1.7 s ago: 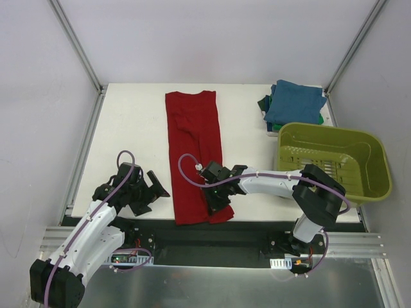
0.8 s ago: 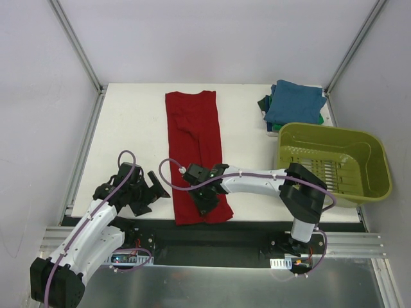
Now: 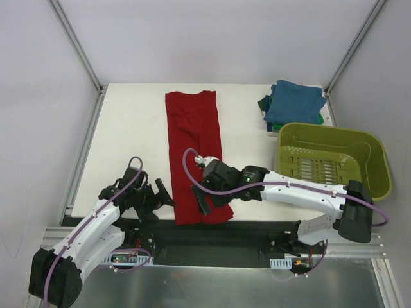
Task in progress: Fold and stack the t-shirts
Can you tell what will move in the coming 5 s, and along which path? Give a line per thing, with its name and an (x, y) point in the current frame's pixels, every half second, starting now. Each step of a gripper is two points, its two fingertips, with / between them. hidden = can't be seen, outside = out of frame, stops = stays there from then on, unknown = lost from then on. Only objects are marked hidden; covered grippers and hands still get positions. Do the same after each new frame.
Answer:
red t-shirt: (196, 158) (196, 159) (195, 160) (198, 163) (197, 153) (196, 143) (196, 140) stops
robot's left gripper: (159, 217)/(176, 205) (169, 222)/(179, 215) (175, 223)/(177, 221) (178, 220)/(178, 220) (185, 197)/(185, 197) (178, 170)/(178, 170) (176, 159)/(176, 159) (176, 155)/(176, 155) (176, 152)/(176, 152) (164, 152)/(179, 140) (159, 177)/(173, 165)
robot's right gripper: (200, 210)/(220, 199) (225, 211)/(238, 209) (227, 213)/(227, 213) (229, 222)/(229, 222) (225, 192)/(225, 192) (220, 160)/(220, 160) (220, 145)/(220, 145) (220, 144)/(220, 144) (218, 141)/(219, 141) (210, 141)/(229, 140) (193, 160)/(211, 155)

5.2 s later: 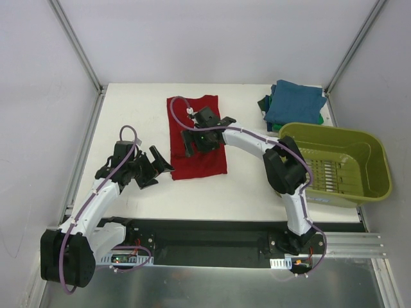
red t-shirt: (196, 137) (196, 137) (196, 137) (196, 137) (196, 137) (196, 137) (196, 137) (196, 137) (196, 138) (196, 142) (199, 160)
robot's left gripper: (158, 180)/(173, 168) (158, 182)/(173, 170) (168, 172)/(182, 161) (179, 155)/(192, 144) (181, 136)/(194, 125) (163, 130)/(177, 119) (161, 175)/(175, 165) (170, 177)/(175, 173) (175, 177)/(176, 176) (175, 179)/(175, 179) (175, 200)/(175, 200)
robot's right gripper: (187, 156)/(204, 151) (189, 127)/(207, 124) (208, 141)/(227, 138) (226, 166)/(245, 162) (233, 164)/(253, 159) (239, 156)/(260, 155) (218, 167)/(238, 165) (219, 170)/(237, 171) (219, 173)/(227, 174) (223, 174)/(223, 174) (221, 203)/(221, 203)

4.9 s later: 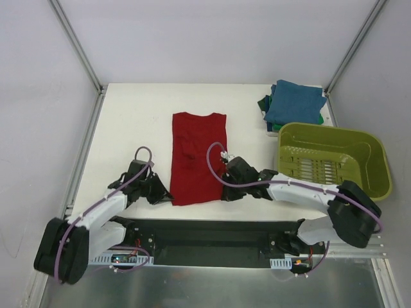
red t-shirt: (198, 159) (202, 163) (204, 150) (205, 147) (205, 145) (205, 142) stops
robot's left gripper: (174, 198)/(174, 198) (176, 190)/(176, 190) (175, 159)/(175, 159) (174, 137)/(174, 137) (176, 126)/(176, 126) (173, 128)/(180, 121) (175, 125)/(188, 112) (162, 156)/(177, 146) (147, 169)/(164, 159) (143, 171)/(160, 160) (141, 172)/(158, 161)
robot's right gripper: (222, 198)/(222, 198) (224, 196)/(224, 196) (232, 161)/(232, 161) (233, 135)/(233, 135) (230, 123)/(230, 123) (219, 119)/(234, 124) (212, 120)/(229, 125) (220, 130)/(239, 129) (217, 136)/(235, 133) (217, 139)/(232, 136) (216, 141)/(219, 140)

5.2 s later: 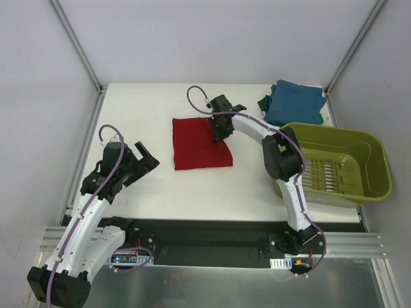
red t-shirt: (200, 144) (223, 134) (241, 115) (261, 97) (276, 84) (282, 90) (292, 95) (291, 100) stops
robot's left gripper: (139, 174)/(157, 162) (135, 175)/(154, 162) (134, 172)/(152, 160) (134, 171)/(153, 158) (135, 170)/(153, 157) (136, 170)/(155, 158) (137, 169)/(156, 157) (138, 168)/(156, 155) (135, 167)/(154, 154) (137, 175)/(155, 163) (137, 179)/(155, 167)
robot's right gripper: (217, 140)/(218, 140) (239, 126)/(239, 126) (250, 102)/(250, 102) (267, 79)/(267, 79) (284, 69)/(284, 69) (306, 79)/(306, 79) (314, 87)/(323, 89) (306, 88)/(327, 93) (288, 88)/(308, 92) (254, 142)/(274, 142) (240, 168)/(259, 165)

